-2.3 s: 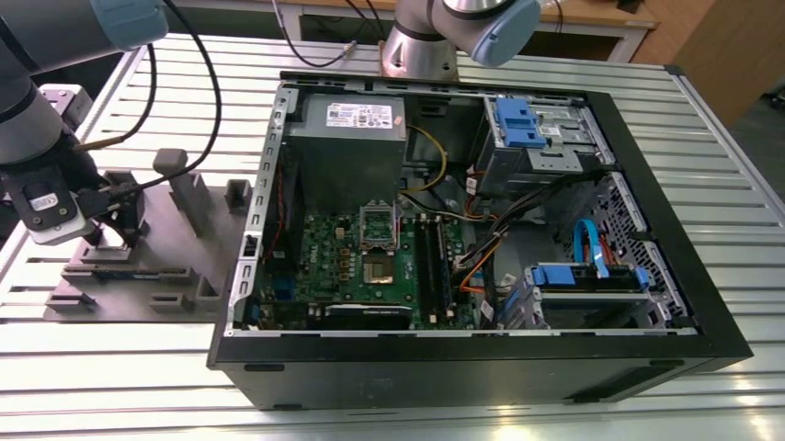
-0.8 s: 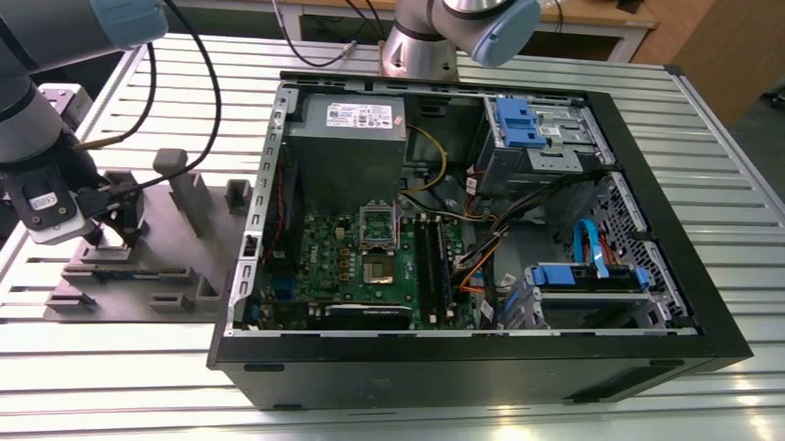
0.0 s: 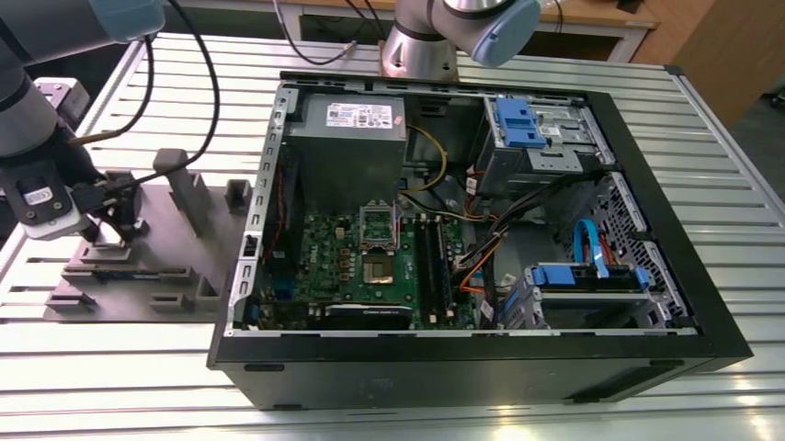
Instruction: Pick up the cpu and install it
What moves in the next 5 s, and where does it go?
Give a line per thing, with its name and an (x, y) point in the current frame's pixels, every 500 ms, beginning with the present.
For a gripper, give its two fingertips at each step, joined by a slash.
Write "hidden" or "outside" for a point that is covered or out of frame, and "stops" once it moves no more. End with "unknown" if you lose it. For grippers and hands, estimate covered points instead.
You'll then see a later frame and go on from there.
silver square CPU chip: (110, 234) (109, 232) (108, 231) (108, 230) (108, 230) (106, 229) (105, 227) (102, 224) stops
gripper: (133, 247)/(102, 248) (131, 245)/(100, 245) (131, 245)/(100, 245) (131, 244)/(99, 245) (131, 244)/(99, 245) (130, 244)/(99, 244) (128, 241)/(96, 242) (125, 237)/(93, 238) stops

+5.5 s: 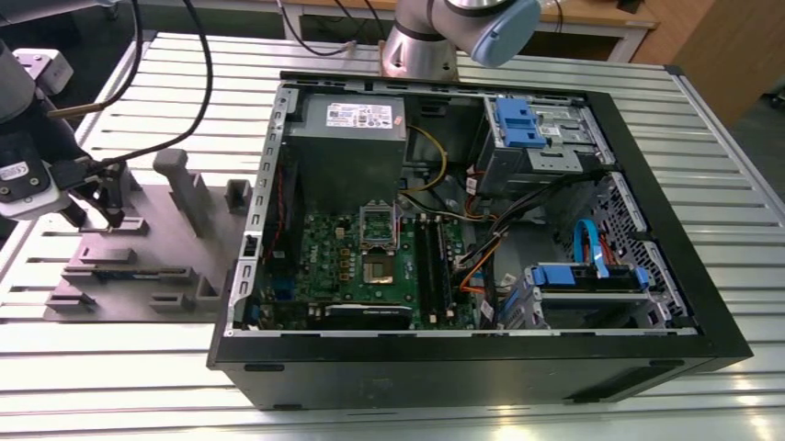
silver square CPU chip: (97, 218) (96, 217) (95, 215) (93, 213) (91, 211) (89, 210) (88, 209) (85, 205) (78, 199) (69, 188) (56, 174)
gripper: (121, 233)/(88, 233) (120, 232)/(88, 233) (119, 230)/(86, 231) (117, 228)/(84, 229) (115, 225)/(81, 226) (113, 224)/(80, 224) (113, 224)/(79, 224) (111, 221)/(77, 222) (106, 215)/(71, 216) (96, 204)/(60, 204) (85, 191)/(47, 191)

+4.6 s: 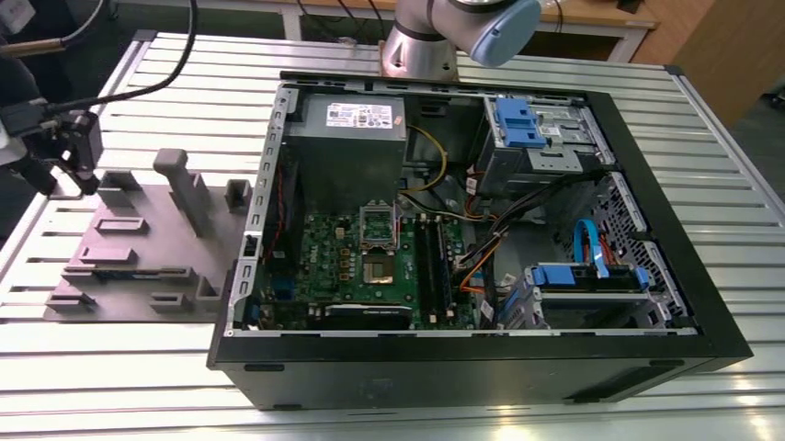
silver square CPU chip: (67, 186) (54, 172) (42, 158) (31, 147) (23, 138) (17, 132) (15, 130) (16, 130) (19, 130) (24, 130) (26, 130)
gripper: (94, 201)/(58, 202) (83, 188)/(45, 188) (71, 174)/(32, 175) (61, 162)/(20, 163) (54, 153)/(12, 154) (49, 148)/(6, 148) (48, 146)/(5, 146) (48, 146)/(4, 146) (51, 146)/(8, 146) (56, 146)/(13, 146) (58, 146)/(16, 146)

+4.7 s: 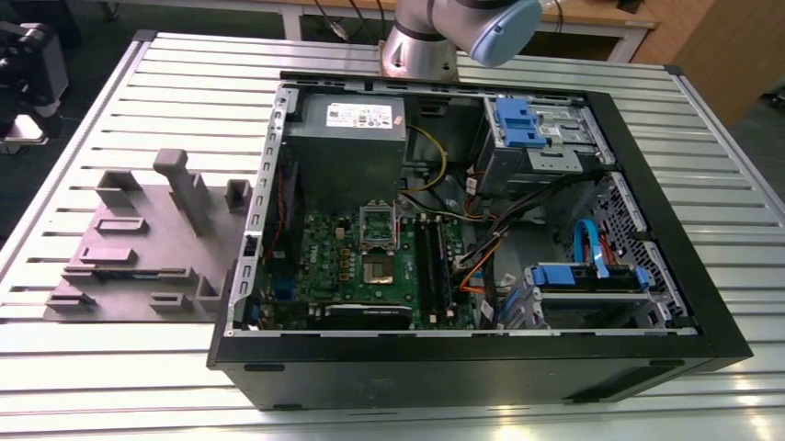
silver square CPU chip: (26, 130) (27, 130) (29, 130) (34, 130) (43, 130) (53, 130) (62, 130) (72, 130) (81, 130) (89, 130) (97, 130)
gripper: (57, 146)/(14, 146) (58, 146)/(16, 146) (61, 146)/(18, 146) (66, 146)/(23, 146) (73, 146)/(31, 146) (83, 146)/(40, 146) (93, 146)/(50, 147) (102, 147)/(60, 147) (110, 147)/(68, 147) (118, 147)/(76, 147) (125, 147)/(83, 147)

